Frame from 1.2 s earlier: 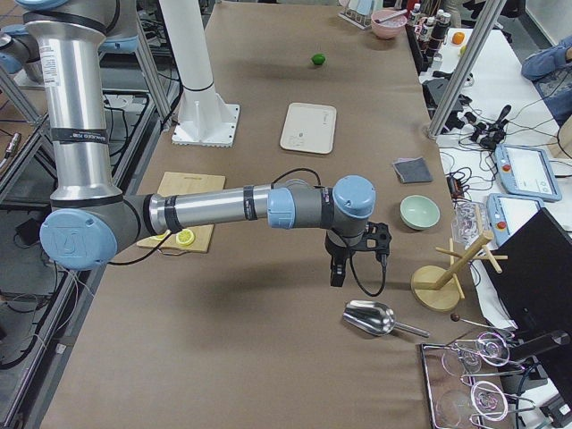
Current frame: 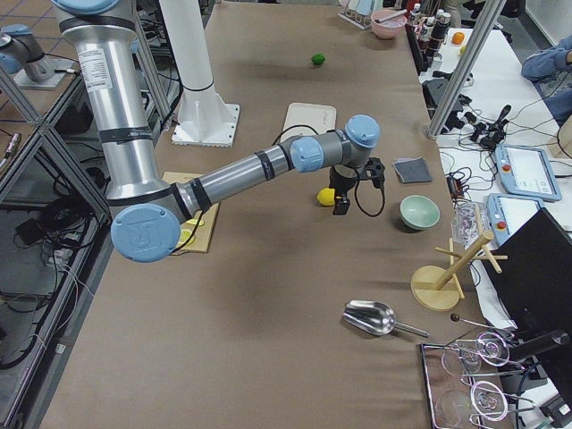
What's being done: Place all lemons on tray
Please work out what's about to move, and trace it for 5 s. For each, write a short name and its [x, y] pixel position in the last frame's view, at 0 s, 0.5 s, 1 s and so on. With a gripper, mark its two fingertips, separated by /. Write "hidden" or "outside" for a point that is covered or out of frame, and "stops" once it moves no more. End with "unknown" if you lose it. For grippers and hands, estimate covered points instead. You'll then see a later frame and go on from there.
yellow lemon: [329, 197] [329, 197] [329, 197] [329, 197] [330, 193] [331, 189] [329, 171] [325, 141] [314, 136] stops
left gripper: outside outside outside [325, 22]/[325, 17] [322, 36]/[322, 30] [320, 49]/[320, 43] [318, 58]/[318, 51] [318, 62]/[318, 56] [318, 61]/[318, 55] [319, 58]/[319, 52] [319, 54]/[319, 49]
right gripper: [339, 214]/[341, 206] [340, 205]/[342, 196] [340, 196]/[343, 187] [336, 202]/[337, 191] [335, 199]/[336, 188] [335, 196]/[334, 185] [332, 178]/[330, 167] [328, 147]/[323, 137] [322, 142]/[317, 132] [333, 143]/[329, 134] [344, 145]/[340, 135]

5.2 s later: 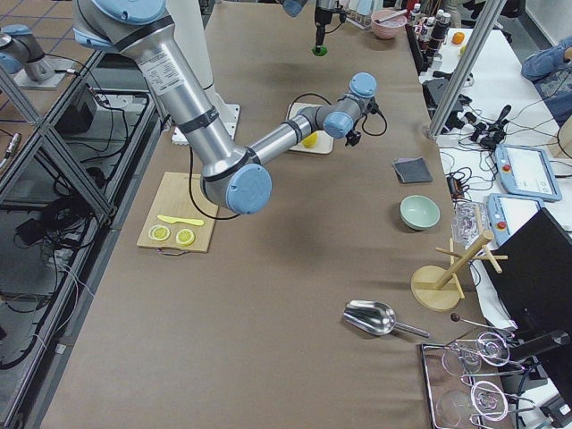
green lime: [319, 51] [316, 74] [313, 96] [312, 108] [311, 111] stops
left gripper: [319, 53]/[319, 47] [314, 75]/[315, 70] [309, 98]/[312, 92] [310, 106]/[313, 100] [315, 101]/[318, 96] [319, 97]/[324, 91] outside outside outside outside outside
right gripper: [349, 146]/[345, 136] [348, 177]/[348, 167] [352, 208]/[352, 198] [351, 233]/[352, 223] [347, 254]/[349, 244] [344, 274]/[347, 264] [342, 275]/[345, 265] [341, 276]/[343, 266] [339, 277]/[342, 267] stops

